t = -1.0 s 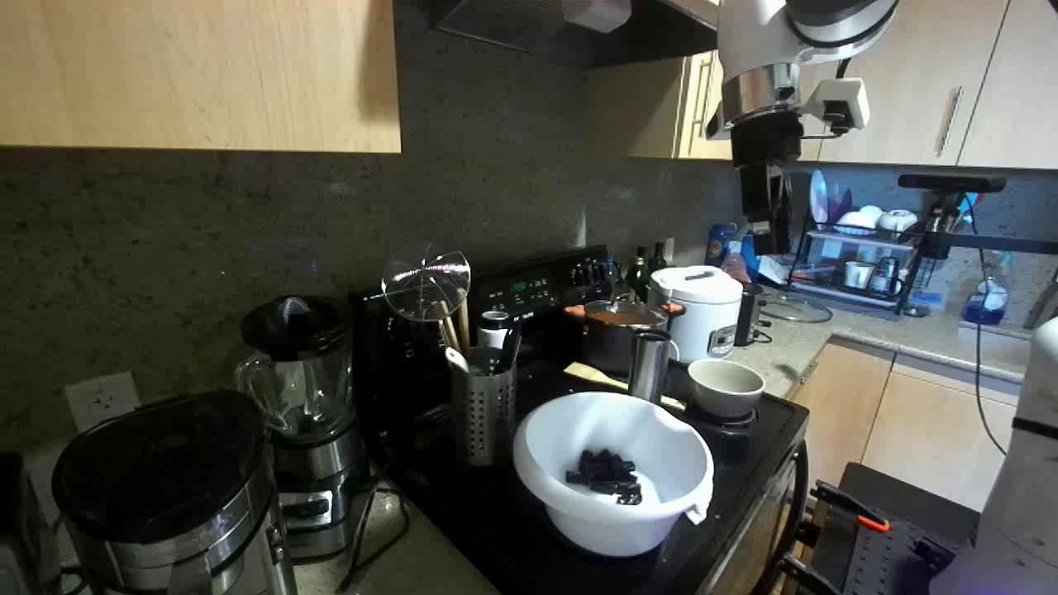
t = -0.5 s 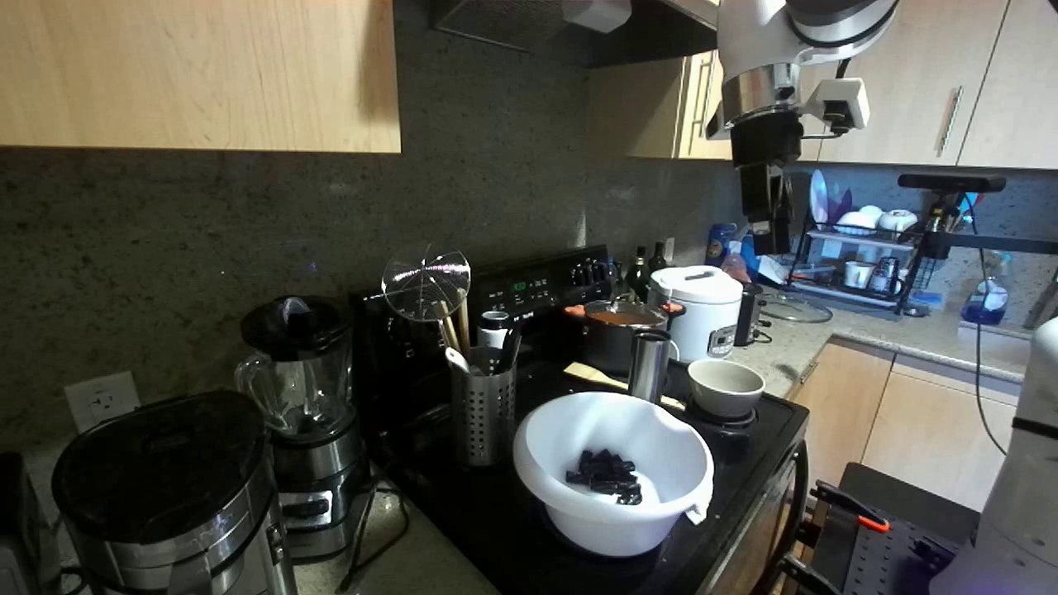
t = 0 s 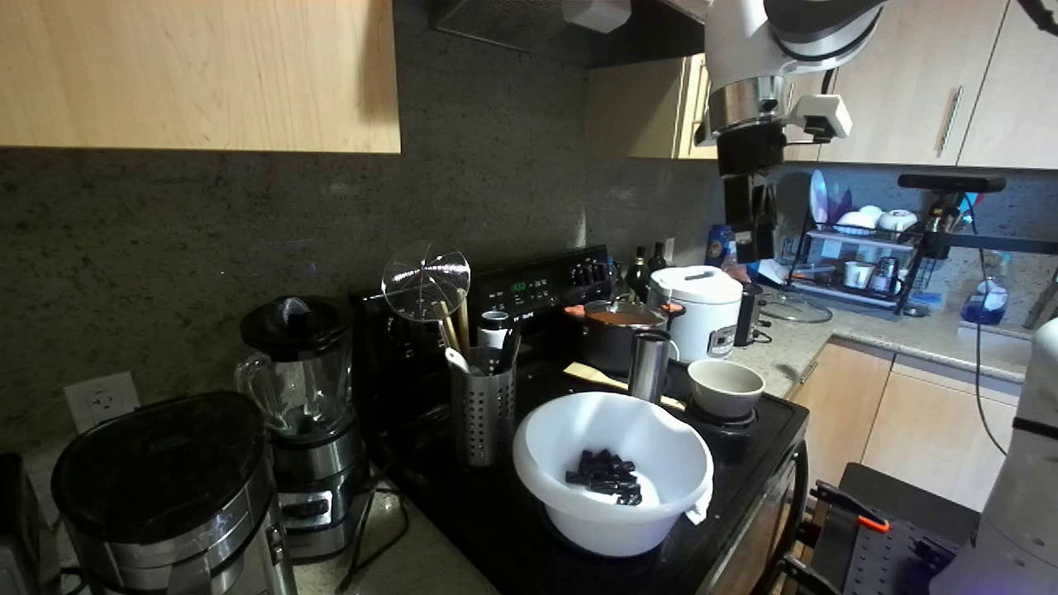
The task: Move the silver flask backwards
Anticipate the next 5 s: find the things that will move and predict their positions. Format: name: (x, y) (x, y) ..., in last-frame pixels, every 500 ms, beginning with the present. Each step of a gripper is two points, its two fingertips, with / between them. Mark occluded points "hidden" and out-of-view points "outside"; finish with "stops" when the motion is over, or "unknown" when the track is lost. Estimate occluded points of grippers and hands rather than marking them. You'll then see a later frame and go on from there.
silver flask: (648, 372) (648, 372) (648, 372) (648, 372) (648, 372) (648, 372) (648, 372) (648, 372) (655, 373) (631, 351) (594, 336)
gripper: (762, 260)/(746, 262) (670, 275)/(646, 286) (629, 276)/(603, 290) (647, 289)/(621, 304) (658, 297)/(632, 313) (662, 330)/(637, 348) (664, 341)/(640, 359) (662, 353)/(647, 363) (653, 357)/(650, 359) (626, 338)/(624, 339) (567, 286)/(565, 286)

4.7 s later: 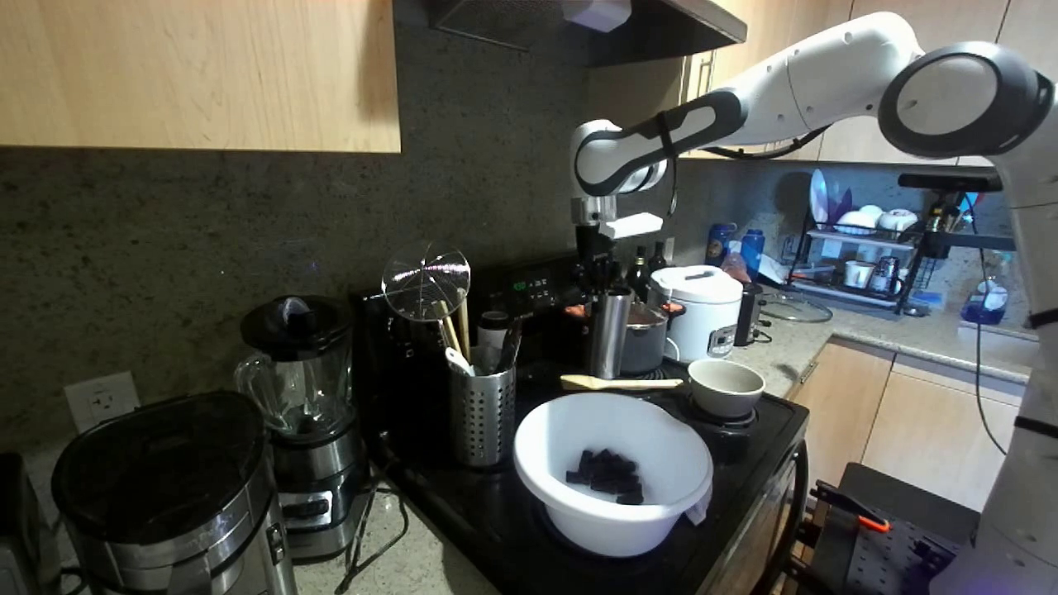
silver flask: (608, 334) (581, 338) (554, 341) (537, 346) (542, 353) stops
gripper: (599, 310)/(597, 311) (545, 288)/(543, 288) (527, 310)/(525, 310) (530, 326)/(528, 327) (535, 330)/(533, 331) (543, 341)/(541, 341) (548, 338)/(536, 341) (555, 322)/(524, 328) (574, 272)/(540, 277) (614, 229)/(582, 233) (679, 247)/(653, 265)

